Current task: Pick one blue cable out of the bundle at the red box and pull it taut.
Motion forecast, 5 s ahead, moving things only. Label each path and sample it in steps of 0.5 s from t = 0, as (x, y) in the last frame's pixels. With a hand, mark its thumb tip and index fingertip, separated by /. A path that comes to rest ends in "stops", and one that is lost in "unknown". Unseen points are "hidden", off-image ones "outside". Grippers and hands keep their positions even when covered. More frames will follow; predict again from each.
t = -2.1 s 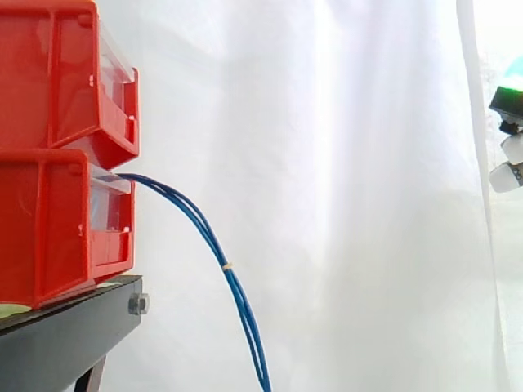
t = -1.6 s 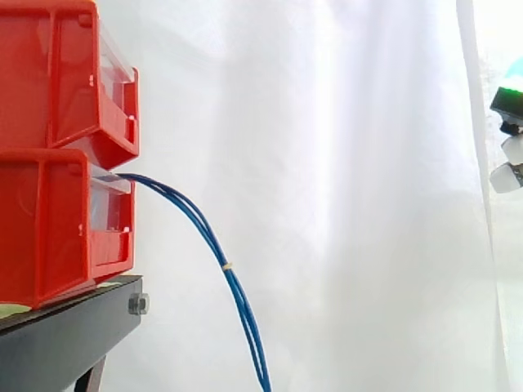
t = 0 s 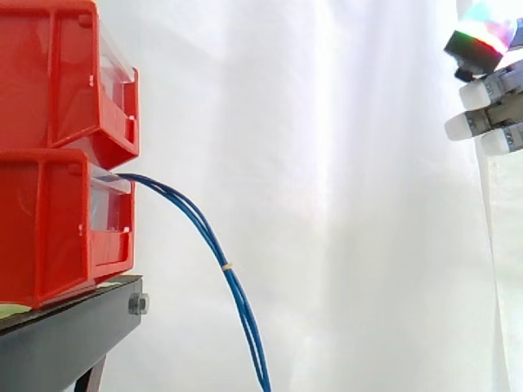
five-fingered robot hand: (521, 0)/(467, 24) (521, 7)/(443, 61) (513, 36)/(430, 97) (488, 76)/(390, 143) (447, 116)/(343, 178) (358, 208)/(250, 271) (317, 250)/(203, 314) (290, 276)/(170, 342) (281, 279)/(167, 340) (262, 263)/(191, 297) (257, 262)/(196, 289)

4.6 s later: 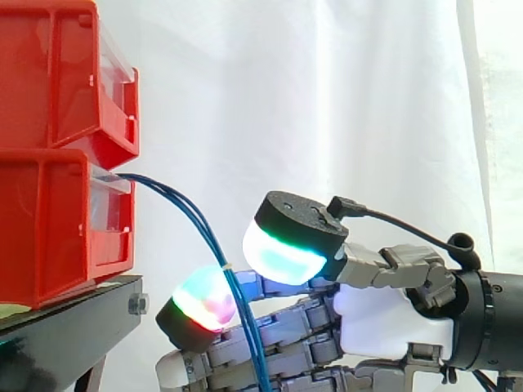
five-fingered robot hand: (258, 260)/(196, 288) (257, 263)/(197, 289) (255, 266)/(197, 290) (252, 269)/(196, 295) (247, 280)/(194, 300) (243, 283)/(193, 301) (240, 277)/(192, 297) (234, 275)/(191, 293) (231, 273)/(191, 285) (231, 251)/(188, 274) (232, 230)/(185, 263)

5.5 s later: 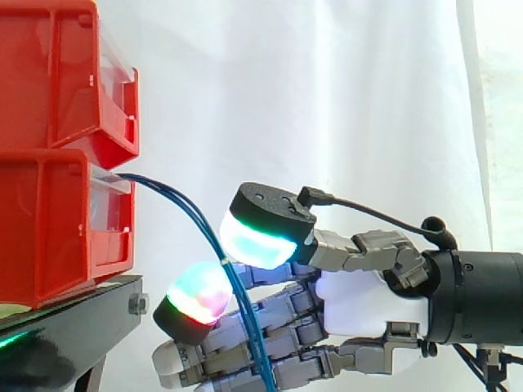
blue cable: (223, 255) (221, 255) (217, 256) (226, 255) (229, 255) (253, 243) (282, 228) (286, 225) (283, 224) (279, 224) (310, 238)
blue cable: (221, 256) (219, 257) (216, 257) (224, 256) (227, 256) (250, 243) (277, 227) (281, 224) (279, 224) (276, 224) (296, 229)
blue cable: (220, 257) (218, 258) (214, 258) (222, 257) (226, 257) (247, 242) (272, 225) (274, 223) (273, 221) (270, 220) (288, 227)
five-fingered robot hand: (236, 249)/(195, 283) (238, 259)/(198, 293) (241, 276)/(202, 310) (237, 250)/(198, 278) (237, 245)/(199, 265) (251, 228)/(217, 245) (274, 209)/(244, 229) (281, 199)/(249, 229) (282, 202)/(248, 227) (281, 216)/(248, 225) (293, 216)/(264, 229)

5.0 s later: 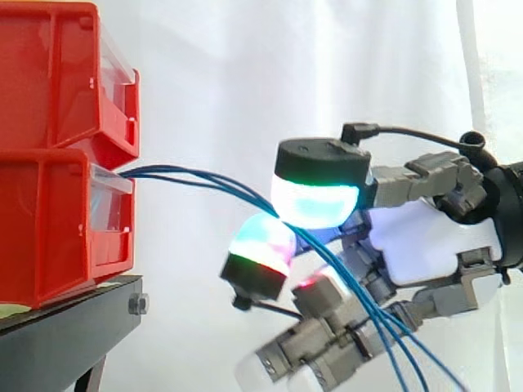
blue cable: (310, 238) (314, 235) (318, 233) (319, 230) (319, 228) (317, 224) (314, 223) (312, 225) (312, 225) (312, 222) (308, 223)
blue cable: (296, 229) (300, 227) (305, 224) (307, 224) (312, 225) (308, 220) (301, 213) (298, 212) (298, 211) (297, 211) (294, 213)
blue cable: (288, 227) (294, 225) (300, 223) (302, 222) (305, 221) (300, 218) (282, 227) (271, 234) (270, 236) (266, 238) (258, 240)
five-fingered robot hand: (293, 216)/(264, 229) (306, 221)/(272, 230) (319, 225)/(280, 231) (302, 206)/(282, 230) (305, 209)/(280, 224) (311, 209)/(277, 218) (310, 204)/(276, 219) (315, 217)/(276, 220) (313, 214)/(278, 218) (298, 197)/(277, 219) (304, 209)/(277, 220)

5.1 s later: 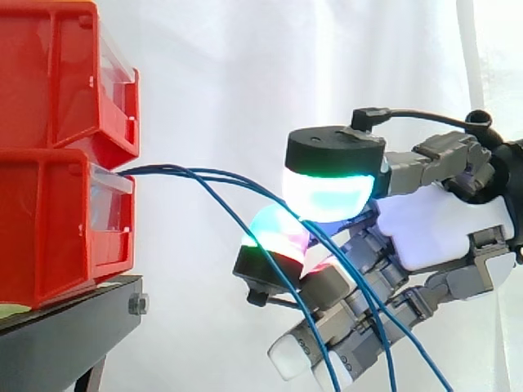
blue cable: (307, 223) (306, 224) (304, 224) (303, 224) (306, 220) (306, 214) (309, 194) (316, 193) (317, 197) (322, 199) (327, 199)
blue cable: (293, 213) (291, 213) (289, 213) (288, 212) (291, 209) (291, 204) (289, 177) (289, 177) (292, 180) (296, 181) (305, 182)
blue cable: (257, 241) (258, 239) (259, 237) (260, 236) (261, 236) (259, 236) (253, 233) (247, 240) (248, 241) (257, 241) (272, 242)
five-fingered robot hand: (305, 212)/(277, 220) (309, 219)/(273, 219) (313, 227)/(269, 217) (311, 224)/(267, 215) (292, 190)/(268, 214) (289, 191)/(267, 204) (292, 171)/(255, 168) (307, 188)/(257, 168) (297, 172)/(260, 173) (304, 182)/(263, 175) (301, 178)/(266, 176)

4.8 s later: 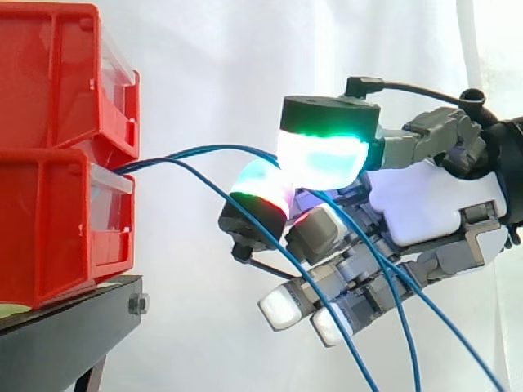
blue cable: (329, 202) (334, 198) (333, 197) (324, 194) (320, 195) (321, 199) (329, 207) (334, 200) (336, 172) (338, 140) (340, 108)
blue cable: (305, 183) (308, 180) (312, 179) (239, 225) (202, 253) (212, 253) stops
blue cable: (274, 241) (274, 241) (276, 241) (221, 253) (198, 260) (209, 260) stops
five-fingered robot hand: (300, 177)/(265, 176) (290, 158)/(267, 177) (282, 151)/(270, 177) (299, 164)/(268, 175) (290, 154)/(264, 177) (276, 152)/(264, 179) (282, 170)/(272, 188) (334, 187)/(327, 205) (379, 174)/(370, 191) (401, 141)/(389, 156) (424, 108)/(407, 121)

